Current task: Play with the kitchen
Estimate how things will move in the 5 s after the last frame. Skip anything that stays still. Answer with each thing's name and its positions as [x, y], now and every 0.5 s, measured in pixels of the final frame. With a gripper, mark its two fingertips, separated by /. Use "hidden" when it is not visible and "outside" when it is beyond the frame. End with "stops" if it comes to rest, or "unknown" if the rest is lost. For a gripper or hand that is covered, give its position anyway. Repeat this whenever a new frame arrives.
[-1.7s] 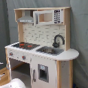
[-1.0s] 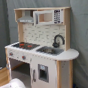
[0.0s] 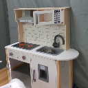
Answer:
gripper: outside/[2, 61] outside/[1, 58] outside/[1, 56] outside/[1, 55] outside/[1, 54] outside/[1, 55] outside/[3, 56] outside/[4, 56] [1, 54]/[6, 55] [4, 54]/[9, 55] [8, 55]/[14, 57]

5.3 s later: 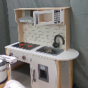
gripper: [11, 56]/[16, 57] [13, 55]/[19, 56] [16, 55]/[22, 56] [17, 55]/[24, 56] [18, 57]/[24, 58] [19, 57]/[25, 59] [21, 57]/[27, 58] [24, 58]/[24, 58] stops

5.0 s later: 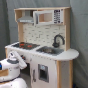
gripper: [24, 58]/[24, 58] [24, 58]/[24, 58] [24, 57]/[24, 57] [23, 56]/[24, 60] [21, 56]/[24, 63] [20, 52]/[24, 59] [17, 50]/[21, 57] [15, 47]/[20, 54] [13, 45]/[18, 51] [10, 43]/[16, 48] [8, 41]/[14, 46]

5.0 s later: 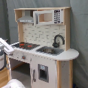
gripper: [8, 41]/[14, 46] [7, 38]/[13, 43] [7, 35]/[13, 39] [8, 31]/[13, 36] [9, 26]/[14, 32] [11, 23]/[15, 29] [13, 21]/[17, 28] [14, 20]/[18, 28] [16, 19]/[19, 28] [18, 19]/[21, 28] [23, 17]/[26, 27]

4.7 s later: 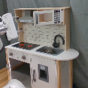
gripper: [19, 19]/[22, 28] [25, 17]/[28, 27] [31, 17]/[34, 28] [36, 17]/[39, 27] [40, 18]/[42, 28] [40, 15]/[42, 25] [41, 20]/[41, 20] [40, 20]/[40, 20] [39, 19]/[39, 19] [40, 18]/[40, 18] [39, 17]/[39, 17]

